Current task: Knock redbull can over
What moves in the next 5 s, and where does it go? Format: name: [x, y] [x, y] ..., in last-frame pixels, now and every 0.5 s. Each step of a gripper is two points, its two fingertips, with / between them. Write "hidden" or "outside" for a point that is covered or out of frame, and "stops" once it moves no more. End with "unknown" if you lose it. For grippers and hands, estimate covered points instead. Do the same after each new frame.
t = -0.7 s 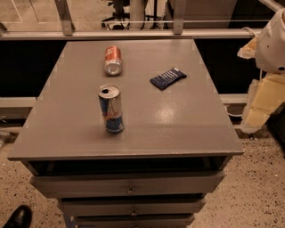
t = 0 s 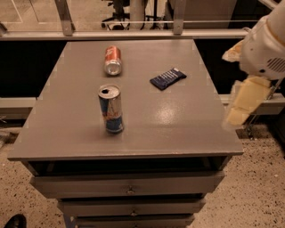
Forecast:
blue and silver Red Bull can: [111, 109] [111, 109] [111, 109] [111, 109] [111, 109] [111, 109] [111, 109] [111, 104] [114, 97] [117, 83] [120, 83]
robot gripper: [228, 126]/[224, 57] [199, 124]/[200, 62] [170, 122]/[177, 67] [145, 121]/[158, 71] [128, 122]/[144, 74] [116, 119]/[137, 73] [103, 117]/[129, 73] [100, 104]/[130, 63] [100, 87]/[135, 49] [106, 83]/[141, 47] [118, 87]/[150, 49]

